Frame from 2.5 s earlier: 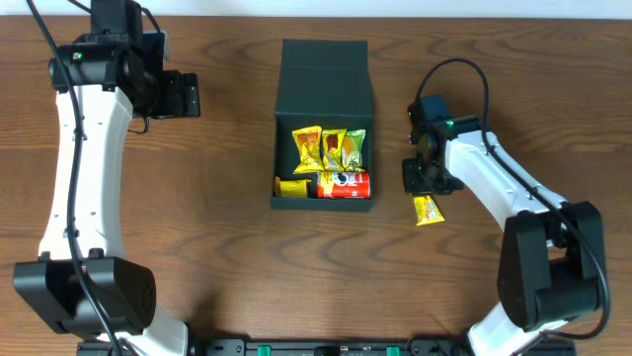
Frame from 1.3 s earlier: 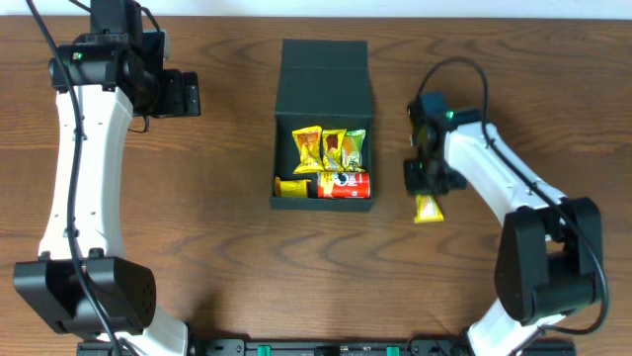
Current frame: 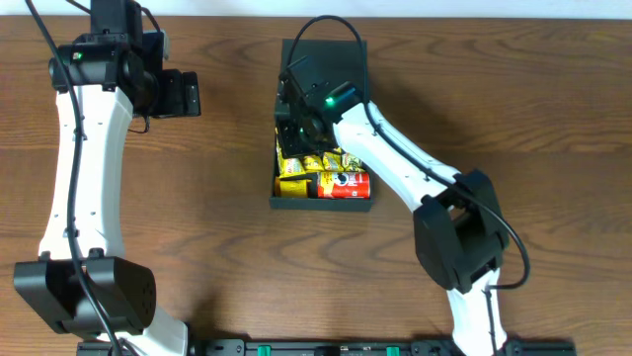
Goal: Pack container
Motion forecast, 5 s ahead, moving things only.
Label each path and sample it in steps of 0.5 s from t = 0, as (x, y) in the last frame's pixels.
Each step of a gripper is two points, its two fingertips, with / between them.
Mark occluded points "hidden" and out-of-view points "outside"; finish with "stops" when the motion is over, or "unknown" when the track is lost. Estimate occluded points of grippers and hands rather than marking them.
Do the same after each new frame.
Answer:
robot's left gripper: (143, 104)/(194, 102) (143, 104)/(194, 102) (143, 100)/(194, 97) (215, 64)/(216, 63) (238, 57)/(238, 57) (264, 54)/(265, 54) (263, 83)/(263, 82) (262, 84)/(262, 84) (266, 92)/(267, 92) (278, 94)/(279, 94) (279, 82)/(279, 81)
robot's right gripper: (289, 152)/(289, 152) (292, 151)/(292, 151) (286, 109)/(314, 102) (419, 56)/(419, 56) (397, 74)/(397, 74) (401, 89)/(401, 89) (382, 94)/(382, 94) (368, 97)/(368, 97) (367, 99)/(367, 99) (360, 101)/(360, 101) (354, 91)/(354, 91)

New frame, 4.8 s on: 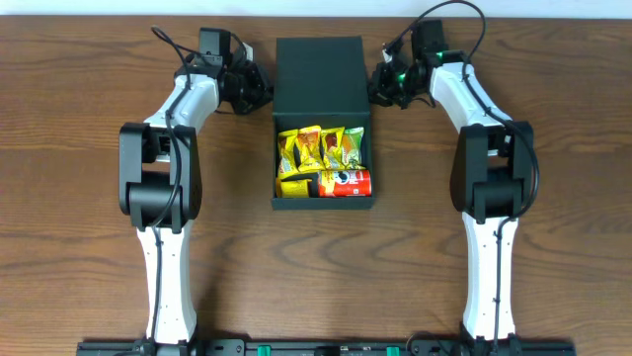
dark green box with hinged lid: (322, 124) (319, 105) (320, 100) (321, 97) (322, 102) (322, 123) (322, 147) (321, 155) stops
robot's left gripper: (278, 90)/(279, 90) (277, 75)/(278, 75) (281, 63)/(281, 62) (276, 47)/(276, 47) (274, 33)/(274, 33) (276, 31)/(276, 31) (306, 41)/(306, 41) (313, 37)/(313, 37) (280, 33)/(280, 32) (236, 72)/(237, 71) (214, 19)/(215, 19)
robot's right gripper: (357, 95)/(357, 95) (350, 84)/(350, 84) (350, 75)/(350, 75) (348, 60)/(348, 60) (348, 48)/(348, 48) (337, 37)/(337, 37) (335, 41)/(335, 41) (331, 38)/(331, 38) (333, 31)/(333, 31) (374, 66)/(374, 66) outside

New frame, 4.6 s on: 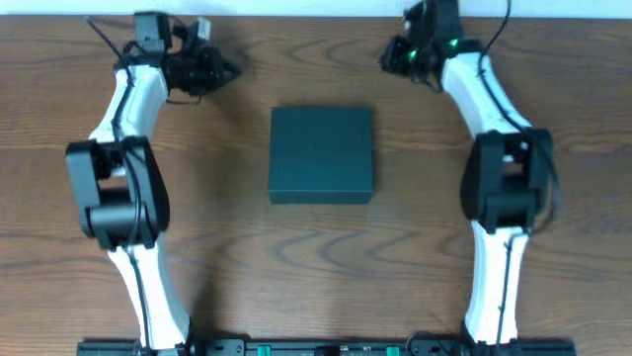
robot's left gripper: (238, 69)/(239, 69) (211, 37)/(212, 38) (184, 189)/(185, 190) (164, 193)/(224, 220) (174, 229)/(230, 252) (137, 230)/(200, 240) (161, 218)/(212, 225) stops
robot's right gripper: (381, 57)/(381, 57) (445, 2)/(445, 2) (460, 154)/(460, 154) (446, 227)/(506, 208) (443, 261)/(500, 246) (444, 274)/(500, 260) (444, 274)/(500, 260) (444, 274)/(500, 260) (444, 274)/(500, 260) (446, 244)/(506, 225) (434, 247)/(488, 231)

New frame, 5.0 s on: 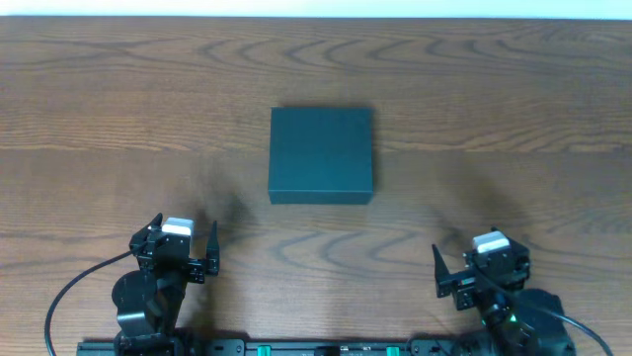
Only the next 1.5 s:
robot's right gripper: (434, 247)/(488, 231) (423, 258)/(471, 242) stops

